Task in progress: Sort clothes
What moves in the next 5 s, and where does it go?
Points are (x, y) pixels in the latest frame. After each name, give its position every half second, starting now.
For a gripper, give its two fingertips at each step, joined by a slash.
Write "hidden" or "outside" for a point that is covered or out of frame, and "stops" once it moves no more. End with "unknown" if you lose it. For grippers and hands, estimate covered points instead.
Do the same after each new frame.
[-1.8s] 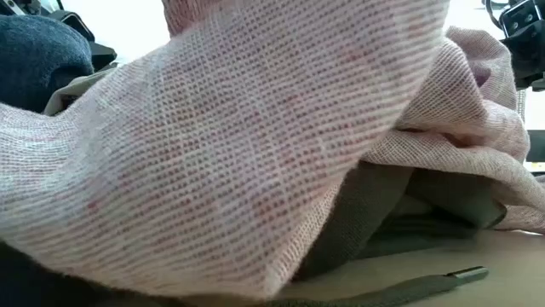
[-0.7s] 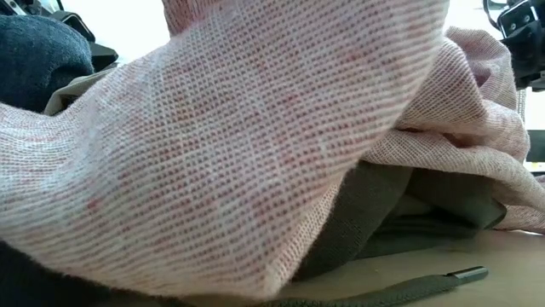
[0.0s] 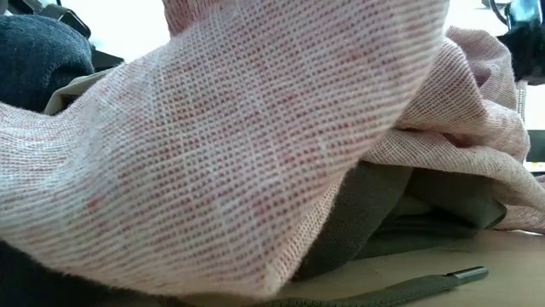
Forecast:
pink woven shirt: (260, 141) (260, 141) (260, 141) (260, 141) (260, 141) (260, 135) (261, 113) (265, 120) (269, 123) (274, 126) (277, 128)
olive green hoodie: (264, 217) (264, 217) (264, 217) (264, 217) (264, 217) (263, 215) (260, 207) (260, 209) stops
blue jeans: (41, 65) (41, 65) (41, 65) (41, 65) (41, 65) (41, 63) (43, 54) (45, 50) (47, 46) (50, 41) (51, 38)
robot's left gripper: (126, 65)/(125, 65) (142, 63)/(142, 63) (141, 35)/(141, 35) (142, 36)/(141, 35) (142, 37)/(142, 36) (142, 36)/(142, 35) (142, 36)/(142, 35) (131, 7)/(130, 6) (132, 11)/(132, 10) stops
robot's right gripper: (449, 47)/(436, 54) outside/(445, 4) outside outside outside (159, 13)/(174, 36) (175, 191)/(186, 191) (192, 56)/(192, 56) outside outside outside

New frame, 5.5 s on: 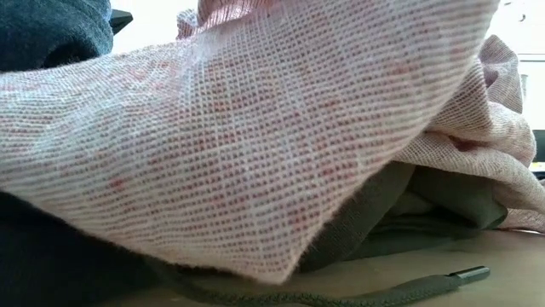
pink woven shirt: (277, 128) (277, 128) (277, 128) (277, 128) (277, 128) (277, 128) (277, 128) (277, 128) (275, 134) (271, 129) (268, 109)
blue jeans: (51, 38) (51, 38) (51, 38) (51, 38) (51, 38) (51, 38) (51, 38) (51, 38) (41, 59) (26, 90) hidden
large navy-black garment: hidden hidden hidden hidden hidden hidden hidden hidden (141, 36) (136, 51) hidden
robot's right gripper: (392, 16)/(392, 16) (364, 75)/(364, 75) (368, 139)/(368, 139) (385, 169)/(387, 168) (369, 105)/(377, 103) (306, 1)/(312, 10) outside outside (28, 118)/(43, 131) (49, 90)/(51, 91) outside

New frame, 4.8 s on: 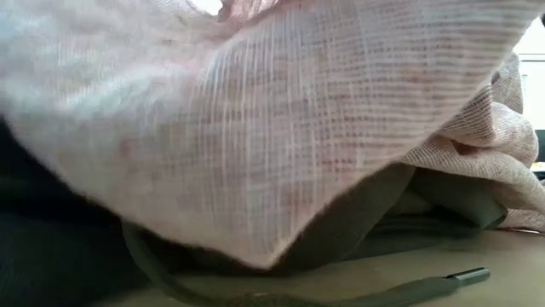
robot's left gripper: (136, 19)/(136, 18) (136, 19)/(136, 18) (136, 19)/(136, 18) (136, 19)/(136, 18) (137, 21)/(136, 20) (137, 22)/(137, 21) (138, 24)/(137, 23) (138, 24)/(137, 23) (138, 24)/(138, 23) (135, 15)/(135, 14) outside
robot's right gripper: outside outside outside (371, 56)/(371, 56) (363, 123)/(363, 123) (366, 160)/(366, 160) (361, 153)/(366, 154) (316, 90)/(321, 93) (282, 20)/(285, 27) outside outside

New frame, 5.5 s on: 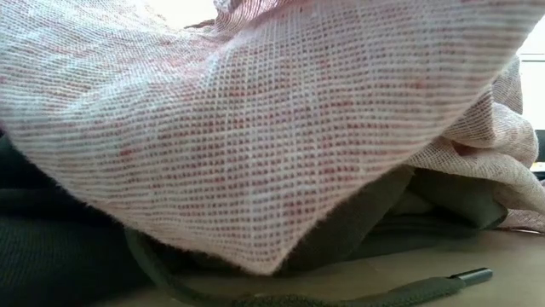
pink woven shirt: (268, 113) (268, 112) (268, 111) (278, 109) (347, 95) (473, 72) stops
olive green hoodie: (255, 209) (255, 209) (255, 209) (257, 207) (284, 194) (362, 167) stops
large navy-black garment: hidden hidden hidden hidden (37, 156) (47, 198) (48, 197) (53, 196) (60, 180) (69, 121) (80, 112)
robot's left gripper: outside outside (55, 144)/(54, 144) outside outside (13, 0)/(13, 0) outside outside outside outside outside
robot's right gripper: outside outside (222, 33)/(226, 50) (146, 94)/(158, 103) (221, 199)/(222, 198) (285, 80)/(285, 79) (280, 105)/(280, 105) (271, 101)/(272, 101) (272, 100)/(272, 100) (271, 71)/(271, 71) outside

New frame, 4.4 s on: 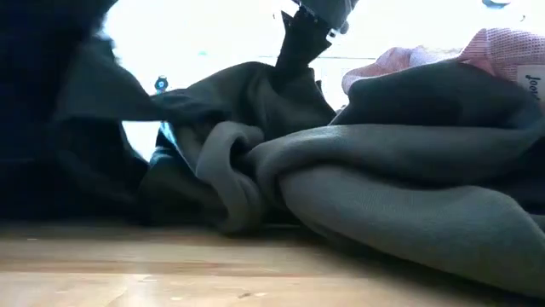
large navy-black garment: (66, 124) (78, 111) (85, 115) (91, 125) (94, 135) (89, 150) (85, 162) stops
small black garment: hidden hidden hidden hidden hidden hidden (384, 38) (399, 51) hidden hidden hidden
robot's left gripper: outside outside outside outside outside (150, 14)/(157, 8) (159, 34)/(166, 28) (163, 42)/(171, 37) stops
robot's right gripper: (271, 87)/(271, 87) (270, 4)/(272, 6) outside (123, 25)/(126, 27) outside outside (372, 7)/(372, 7) (389, 123)/(389, 123) (408, 160)/(408, 160) (386, 98)/(394, 100) (364, 160)/(371, 161)

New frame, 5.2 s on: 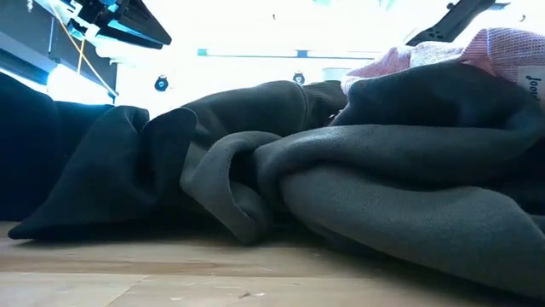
large navy-black garment: (85, 162) (85, 162) (85, 162) (85, 157) (81, 135) (78, 112) (119, 100) (157, 102) (146, 102) (161, 84) (187, 60)
robot's left gripper: (164, 44)/(171, 40) (164, 45)/(171, 40) (145, 38)/(138, 29) (13, 108)/(2, 103) outside (76, 65)/(76, 65) outside outside outside outside (158, 1)/outside
robot's right gripper: (373, 179)/(380, 180) (376, 103)/(382, 105) outside outside outside outside outside outside outside outside outside

